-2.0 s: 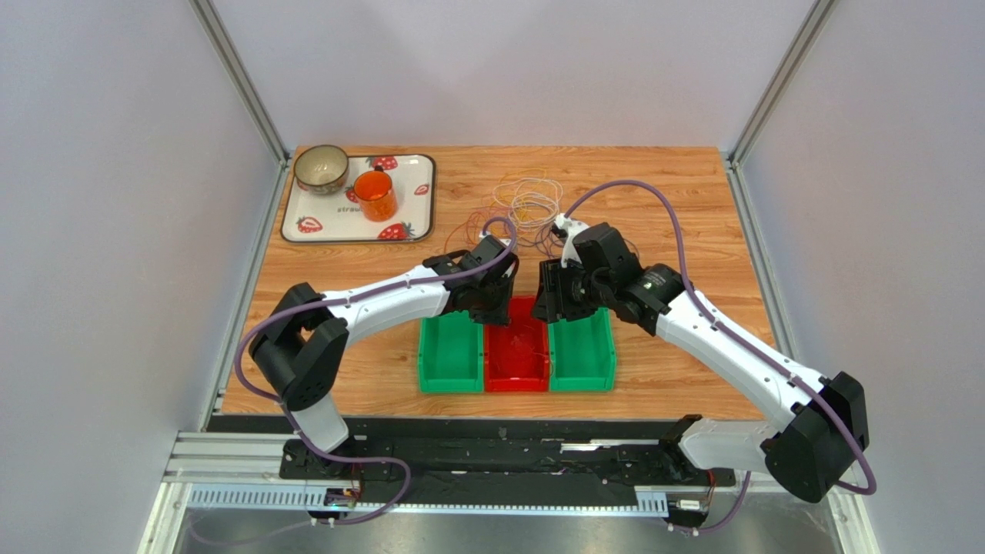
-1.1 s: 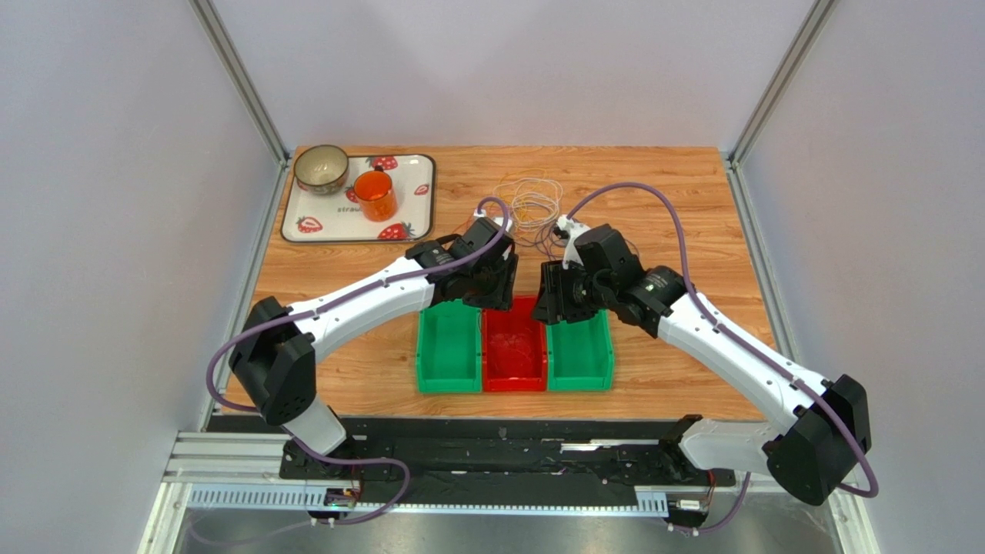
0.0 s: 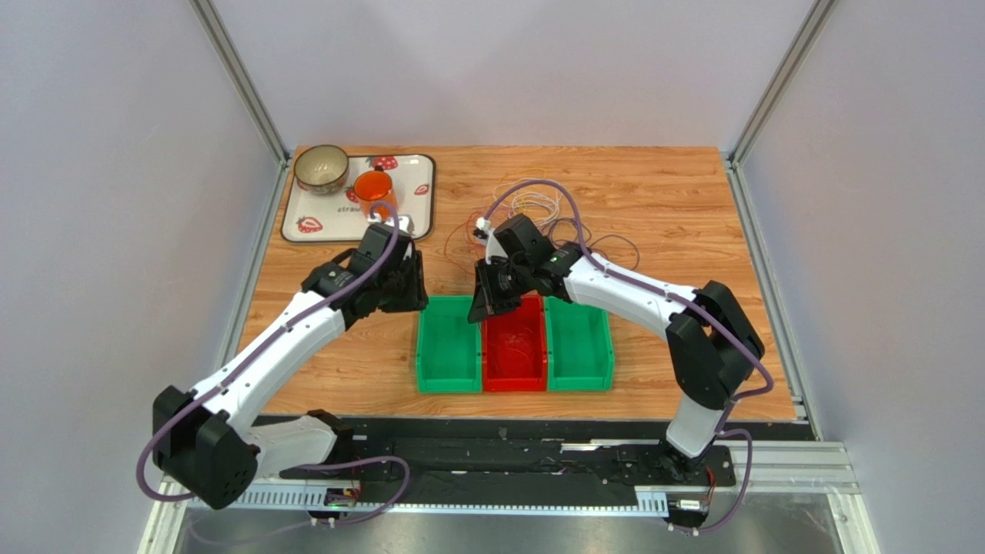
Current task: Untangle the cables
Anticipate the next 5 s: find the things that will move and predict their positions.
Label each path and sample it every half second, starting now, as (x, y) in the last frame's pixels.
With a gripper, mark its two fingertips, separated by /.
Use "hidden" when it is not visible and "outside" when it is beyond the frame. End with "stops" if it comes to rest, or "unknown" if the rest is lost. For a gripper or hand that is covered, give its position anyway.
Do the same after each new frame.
robot's left gripper: (410, 300)/(426, 299) (432, 306)/(443, 305) stops
robot's right gripper: (469, 319)/(470, 319) (466, 316)/(467, 316) (476, 315)/(476, 315) (488, 313)/(488, 313) (502, 325)/(503, 325) (485, 309)/(493, 307) (478, 314)/(488, 311) (477, 314)/(486, 312) (482, 314)/(483, 313) (504, 317)/(505, 317) (492, 320)/(492, 320)

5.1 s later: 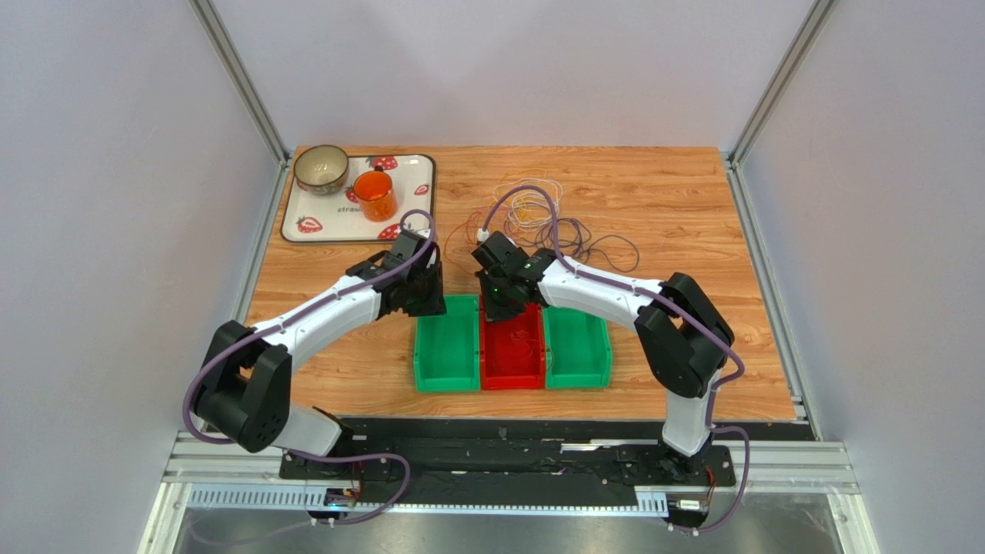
orange cable: (479, 246) (479, 246) (479, 246) (479, 246) (479, 246) (479, 246) (478, 245) (478, 228) (480, 199) (486, 162) (501, 125)
robot's left gripper: (435, 311)/(445, 310) (436, 304)/(450, 303) (430, 291)/(450, 290) (378, 271)/(408, 274) (363, 287)/(391, 290) (365, 285)/(392, 288) (366, 286)/(392, 289) (365, 285)/(391, 288) (365, 285)/(390, 288) (369, 287)/(394, 290) (415, 252)/(440, 254)
robot's right gripper: (490, 319)/(490, 319) (485, 308)/(496, 307) (514, 295)/(530, 293) (515, 283)/(530, 281) (472, 249)/(485, 247) (473, 233)/(487, 233) (474, 238)/(474, 238) (474, 191)/(474, 191) (486, 110)/(487, 109) (493, 56)/(494, 56) (520, 24)/(520, 23)

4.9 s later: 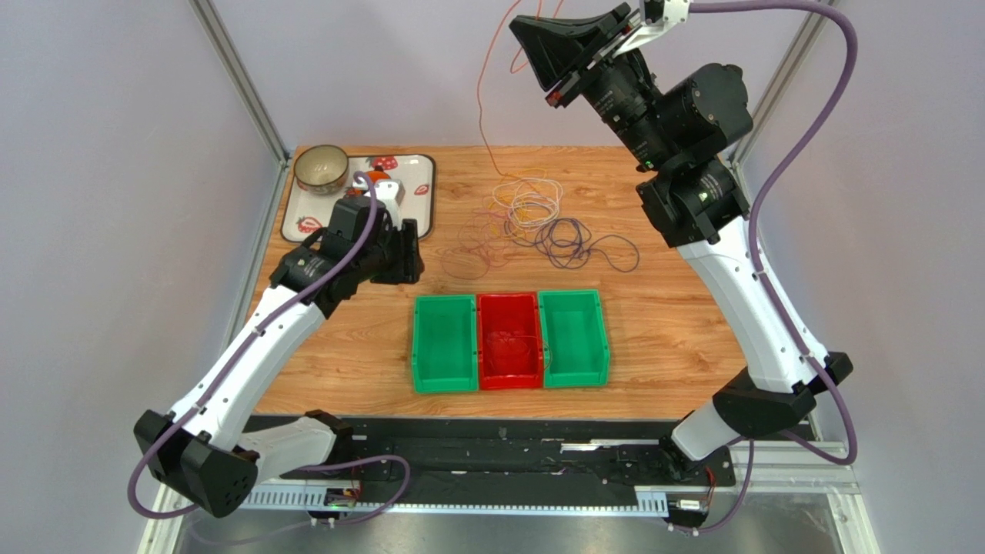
orange cable: (496, 120) (527, 148) (535, 171) (519, 208) (509, 244) (501, 265) (510, 296) (519, 307) (523, 313) stops
robot's left gripper: (399, 265)/(423, 267) (470, 235)/(491, 240) (470, 240)/(490, 245) (450, 246)/(472, 250) (449, 254)/(470, 257) (450, 258)/(471, 262) (470, 271)/(488, 276) (514, 296)/(529, 302) (523, 314)/(535, 318) (501, 337)/(510, 340) (488, 335)/(507, 341)
robot's right gripper: (518, 17)/(519, 17) (536, 43)/(536, 42) (542, 56)/(543, 56) (518, 92)/(518, 92) (500, 153)/(500, 153) (499, 211)/(500, 211) (518, 272)/(518, 272) (539, 283)/(540, 282) stops

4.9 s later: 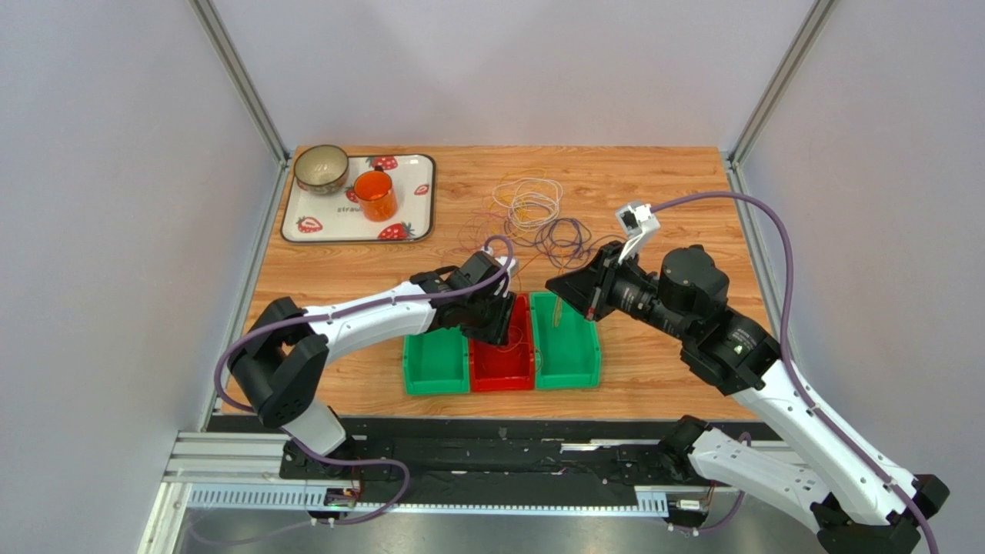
orange cable: (519, 314) (514, 321) (508, 329) (502, 336) stops
robot's left gripper: (492, 338)/(507, 343) (480, 311)/(505, 319) (434, 288)/(463, 297) (411, 278)/(442, 286) (461, 279)/(486, 286) (486, 279)/(495, 281) (489, 327)/(496, 329) (501, 331)/(507, 332) (500, 336)/(506, 337) (485, 318)/(497, 320) (474, 304)/(489, 307)
robot's right gripper: (547, 283)/(548, 283) (545, 288)/(545, 288) (532, 321)/(532, 321) (518, 357)/(518, 357) (514, 349)/(514, 349) (525, 344)/(526, 344) (528, 338)/(528, 338) (509, 331)/(509, 331) (511, 329)/(511, 329) (510, 337)/(510, 337) (507, 338)/(507, 338)

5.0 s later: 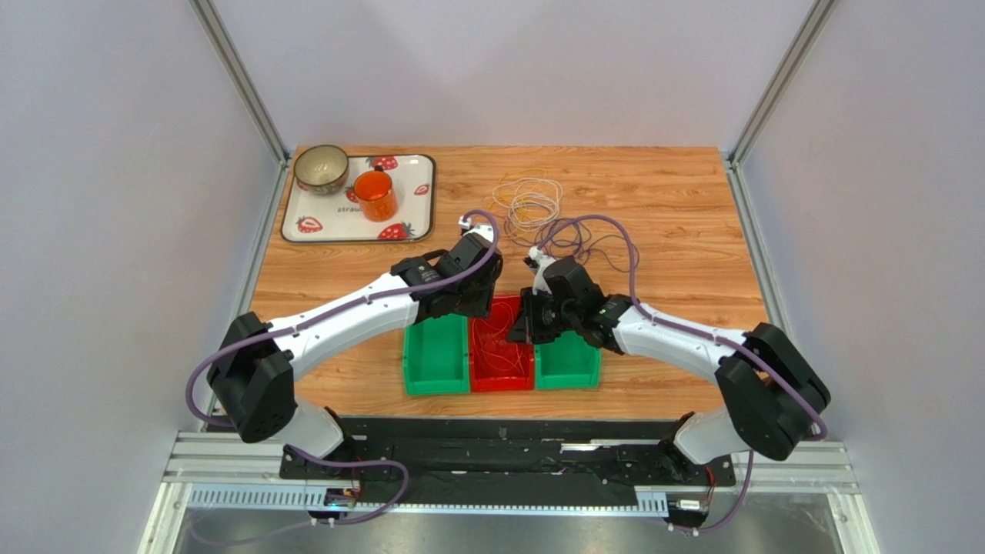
robot's left gripper: (473, 304)/(488, 307) (471, 300)/(487, 303) (452, 287)/(475, 292) (410, 267)/(435, 271) (383, 264)/(409, 269) (378, 267)/(404, 272) (371, 270)/(399, 275) (337, 248)/(389, 248) (158, 211)/(184, 228) (193, 213)/(223, 244) (152, 234)/(188, 275)
robot's right gripper: (507, 338)/(507, 338) (501, 330)/(512, 329) (516, 315)/(520, 314) (508, 328)/(509, 327) (516, 325)/(516, 325) (502, 288)/(508, 286) (484, 239)/(509, 234) (485, 207)/(512, 206) (480, 202)/(507, 204) (480, 205)/(508, 208) (477, 214)/(506, 217)

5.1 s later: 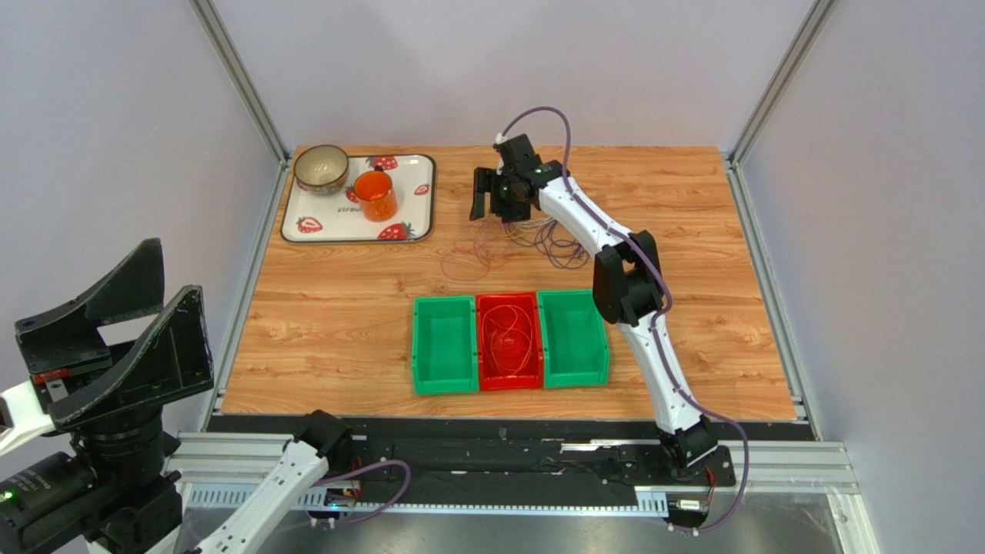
thin pink cable: (476, 249) (474, 252) (474, 252) (474, 254) (474, 254) (472, 254) (465, 255) (470, 247) (483, 212) (498, 165) (481, 142)
robot's left gripper: (154, 235)/(192, 276) (155, 235)/(196, 275) (163, 234)/(206, 274) (179, 235)/(222, 277) (165, 233)/(203, 256) (305, 240)/(345, 231) (347, 285)/(388, 276) (348, 291)/(388, 282) (363, 294)/(399, 286) (368, 287)/(397, 279) (342, 270)/(373, 267)
robot's right gripper: (475, 217)/(505, 219) (476, 222)/(506, 223) (480, 224)/(511, 221) (468, 230)/(495, 226) (470, 227)/(497, 223) (476, 229)/(506, 225) (482, 232)/(484, 231) (485, 216)/(486, 216) (492, 181)/(492, 181) (503, 137)/(504, 137) (486, 114)/(486, 114)

